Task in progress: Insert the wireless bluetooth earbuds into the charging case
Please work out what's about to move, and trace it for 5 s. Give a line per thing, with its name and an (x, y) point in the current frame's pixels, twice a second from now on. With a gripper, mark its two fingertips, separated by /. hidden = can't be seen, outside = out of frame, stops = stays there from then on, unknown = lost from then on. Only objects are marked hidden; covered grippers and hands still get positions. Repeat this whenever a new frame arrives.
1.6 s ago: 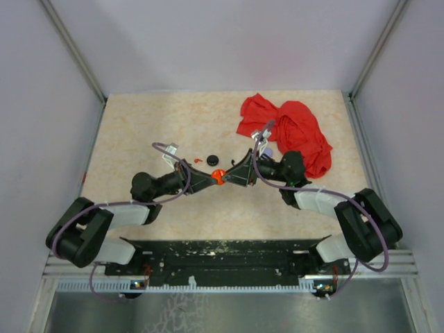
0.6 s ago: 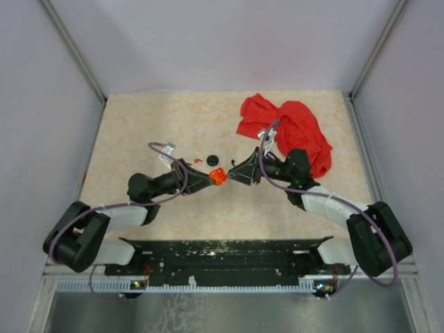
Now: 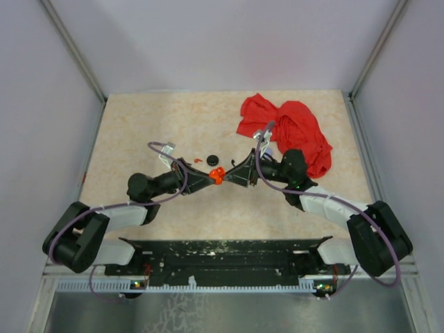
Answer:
orange charging case: (217, 176) (218, 175) (219, 173) (223, 172) (226, 176) (225, 179) (222, 182) (221, 184) hidden hidden (207, 185)
robot's left gripper: (215, 178)/(215, 179) (215, 179)/(215, 180) (215, 177)/(215, 183) (204, 163)/(212, 173) (206, 168)/(214, 178) (217, 172)/(221, 179) (219, 174)/(221, 179) (221, 176)/(222, 179) (220, 176)/(221, 178) (213, 179)/(215, 181) (204, 179)/(206, 181)
robot's right gripper: (223, 177)/(225, 173) (222, 176)/(223, 174) (223, 171)/(225, 170) (228, 166)/(229, 164) (230, 171)/(230, 168) (224, 173)/(224, 171) (223, 173)/(223, 172) (223, 175)/(223, 174) (222, 178)/(222, 171) (220, 181)/(225, 164) (233, 168)/(245, 157)

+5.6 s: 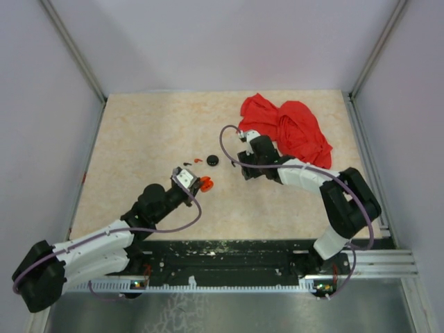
robot's right gripper: (243, 172)/(253, 168) (243, 172)/(249, 170) (242, 170)/(245, 168) (230, 178)/(235, 177) (227, 177)/(232, 174) (229, 176)/(233, 171) (229, 179)/(233, 174) (227, 181)/(231, 176) (228, 180)/(231, 177) (228, 174)/(230, 172) (223, 162)/(225, 159)

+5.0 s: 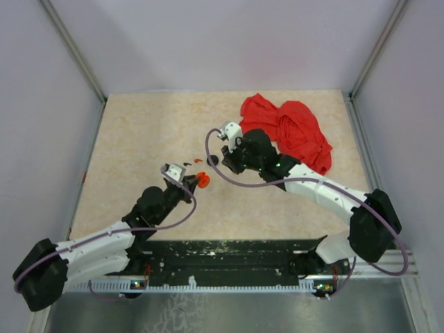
orange charging case: (203, 180) (204, 174) (203, 170) (202, 169) (202, 168) (203, 169) stops
robot's left gripper: (197, 176)/(199, 177) (200, 169)/(202, 170) (200, 166)/(202, 167) (199, 164)/(201, 165) (199, 165)/(201, 166) stops
robot's right gripper: (223, 161)/(225, 159) (208, 166)/(210, 163) (201, 164)/(204, 161) (202, 169)/(204, 166) (202, 166)/(205, 163) (201, 165)/(203, 162) (202, 167)/(204, 164) (202, 169)/(204, 166) (203, 170)/(205, 167) (203, 173)/(205, 169) (200, 177)/(206, 167)

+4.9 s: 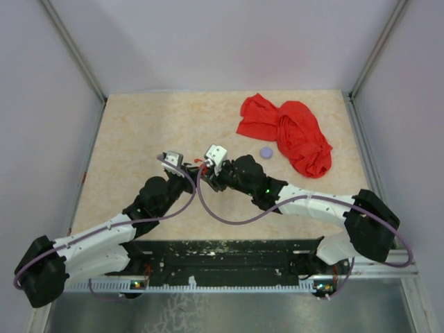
orange charging case: (205, 172) (205, 172) (206, 173) (206, 174) (207, 176) (209, 178) (211, 179) (214, 183) (216, 186) (212, 178) (209, 172)
robot's left gripper: (200, 168)/(202, 168) (200, 168)/(202, 169) (201, 168)/(203, 169) (204, 170)/(206, 172) (205, 173)/(207, 174) (205, 175)/(207, 177) (208, 176)/(210, 178) (212, 179)/(213, 181) (213, 180)/(214, 182) (205, 170)/(207, 172) (203, 169)/(205, 169)
robot's right gripper: (201, 176)/(206, 168) (203, 170)/(212, 159) (205, 173)/(210, 164) (203, 178)/(207, 170) (205, 181)/(208, 174) (206, 182)/(207, 179) (207, 183)/(208, 180) (209, 182)/(210, 179) (209, 169)/(210, 167) (211, 165)/(213, 163) (212, 160)/(215, 158)

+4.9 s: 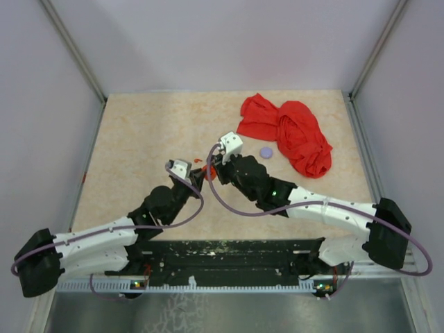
orange charging case: (210, 173) (207, 170) (206, 170) (205, 170) (200, 174) (199, 178) (201, 180) stops
robot's left gripper: (203, 169)/(206, 170) (201, 167)/(203, 168) (202, 167)/(204, 168) (201, 167)/(203, 168) (196, 170)/(198, 171) (192, 175)/(194, 176) (195, 178)/(197, 178) stops
robot's right gripper: (212, 161)/(215, 160) (211, 161)/(214, 159) (208, 162)/(211, 160) (206, 164)/(209, 162) (213, 164)/(216, 163) (239, 179)/(242, 177) (242, 193)/(245, 191) (238, 196)/(243, 194) (238, 197)/(243, 194) (236, 198)/(241, 194) (238, 200)/(242, 197)

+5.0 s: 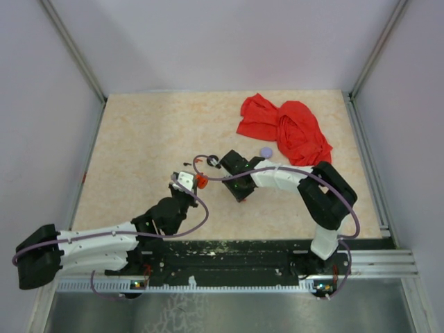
orange earbud: (243, 200) (241, 199) hidden hidden (208, 176) stops
robot's right gripper: (238, 200)/(242, 197) (238, 198)/(240, 196) (225, 179)/(227, 177) (215, 171)/(217, 169) (209, 173)/(210, 170) (208, 176)/(209, 174) stops

